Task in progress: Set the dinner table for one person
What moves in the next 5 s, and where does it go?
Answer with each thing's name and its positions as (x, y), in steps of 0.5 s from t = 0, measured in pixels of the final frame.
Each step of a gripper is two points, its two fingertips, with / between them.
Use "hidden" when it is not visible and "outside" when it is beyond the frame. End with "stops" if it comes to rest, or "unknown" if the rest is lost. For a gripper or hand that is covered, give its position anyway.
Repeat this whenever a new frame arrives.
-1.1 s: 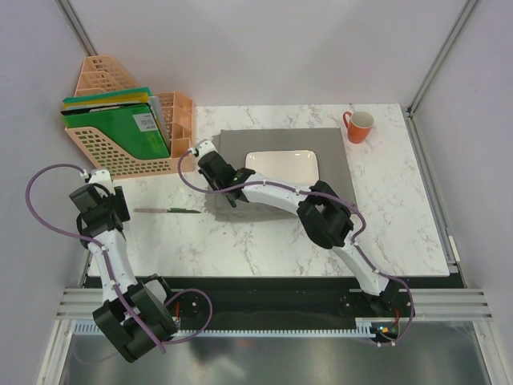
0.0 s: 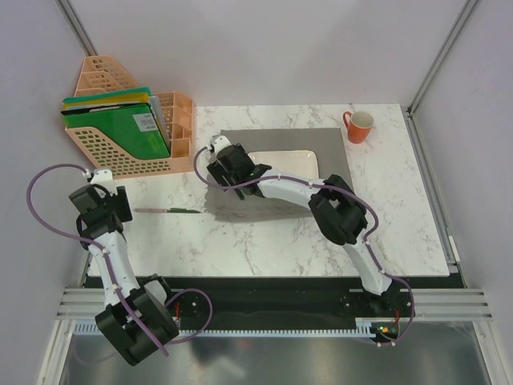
robot's left gripper: (103, 213)/(124, 209) (180, 185)/(195, 196) (201, 168)/(215, 176) (213, 163)/(223, 168) (210, 157)/(217, 161) (216, 155)/(222, 158) (219, 157)/(223, 159) (217, 157)/(221, 159) (219, 159)/(219, 159) (219, 159)/(219, 159) (227, 154)/(227, 154)
robot's right gripper: (224, 177)/(241, 164) (250, 156)/(272, 134) (313, 183)/(333, 167) (333, 178)/(355, 164) (335, 182)/(356, 169) (336, 185)/(357, 172) (336, 186)/(357, 173) (336, 186)/(356, 173) (337, 187)/(358, 174) (337, 188)/(357, 175) (337, 192)/(357, 179)

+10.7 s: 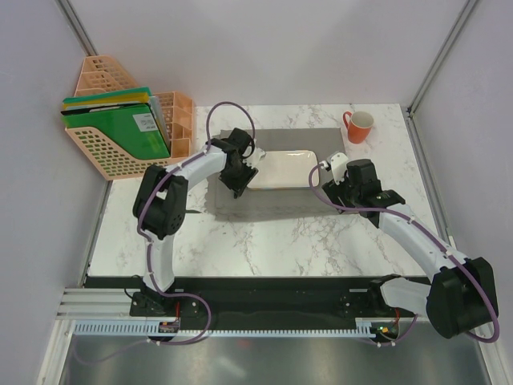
robot's left gripper: (232, 188)/(241, 195) (231, 173)/(231, 173) (240, 166)/(240, 166) (239, 164)/(239, 164) (243, 157)/(243, 158) (243, 163)/(243, 163) (239, 161)/(239, 161) (231, 160)/(232, 160) (225, 153)/(236, 161) (228, 153)/(228, 153) (224, 155)/(224, 155)
robot's right gripper: (336, 200)/(354, 187) (337, 200)/(353, 188) (337, 200)/(353, 188) (337, 200)/(352, 188) (337, 202)/(352, 190) (337, 202)/(352, 191) (336, 204)/(350, 193) (334, 205)/(348, 194) (334, 206)/(348, 195) stops

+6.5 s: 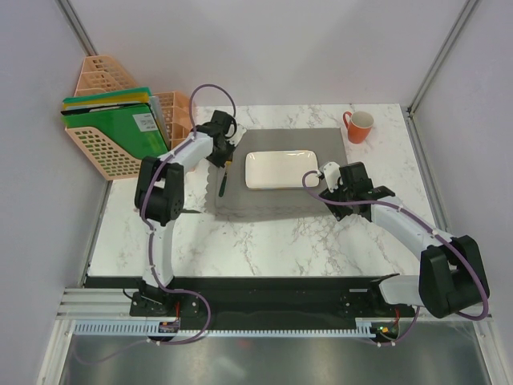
robot's left gripper: (219, 166)/(219, 166) (220, 182)/(220, 182) (224, 184)/(224, 184) (222, 186)/(222, 186) (222, 188)/(222, 188) (225, 189)/(225, 189) (224, 188)/(224, 188) (212, 173)/(212, 173) (161, 186)/(174, 189) (112, 189)/(143, 188) (96, 219)/(126, 210)
robot's right gripper: (333, 212)/(346, 201) (332, 212)/(345, 202) (332, 212)/(345, 202) (333, 212)/(345, 202) (333, 212)/(345, 202) (333, 212)/(345, 202) (333, 212)/(345, 202) (333, 212)/(345, 202) (330, 214)/(343, 202) (281, 209)/(291, 189) (214, 222)/(219, 200)

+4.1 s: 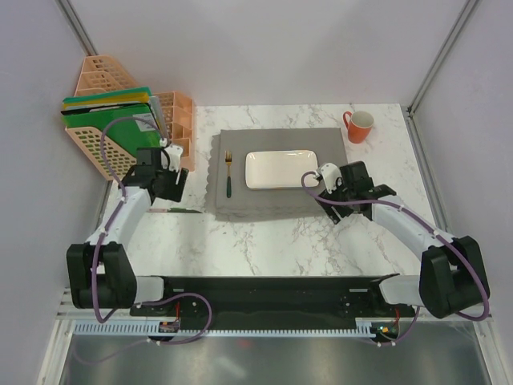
knife with pink handle: (168, 210) (168, 210) (168, 210) (168, 210) (168, 210) (170, 213) (177, 220) (191, 236) (206, 246) (229, 234) (242, 235)
robot's left gripper: (158, 187)/(179, 194) (108, 193)/(139, 191) (94, 223)/(124, 213) (89, 233)/(117, 221) (73, 245)/(101, 230) (74, 243)/(103, 231) (76, 244)/(104, 231) (74, 235)/(103, 223) (115, 202)/(142, 202) (136, 193)/(162, 196) (175, 172)/(198, 183)
robot's right gripper: (327, 216)/(342, 202) (272, 204)/(282, 184) (210, 223)/(215, 200) (194, 223)/(200, 202) (183, 223)/(188, 202) (183, 217)/(186, 207) (187, 218)/(188, 215) (208, 242)/(208, 240) (226, 249)/(227, 247) (248, 236)/(249, 234) (259, 240)/(259, 238)

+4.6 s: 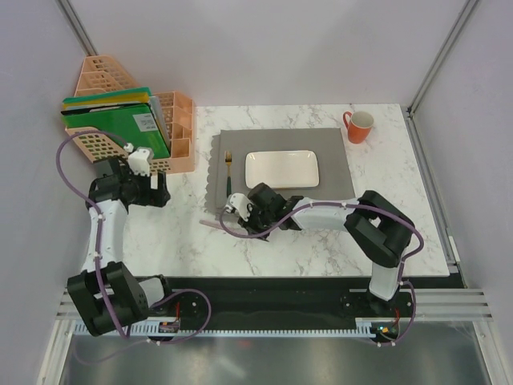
knife with pink handle: (234, 231) (244, 236) (255, 244) (260, 246) (269, 244) (277, 243) stops
robot's left gripper: (144, 192)/(169, 196) (184, 171)/(206, 183) (188, 163)/(209, 177) (188, 163)/(209, 177) (189, 163)/(211, 177) (191, 163)/(212, 178) (189, 163)/(211, 178) (185, 166)/(207, 181) (182, 175)/(204, 191) stops
robot's right gripper: (251, 236)/(252, 234) (260, 241)/(260, 239) (271, 250)/(272, 248) (276, 251)/(277, 249) (286, 247)/(286, 247) (295, 245)/(295, 244) (291, 225)/(300, 203) (326, 129)/(347, 121) (377, 111)/(396, 110) (363, 133)/(364, 133) (332, 147)/(332, 147)

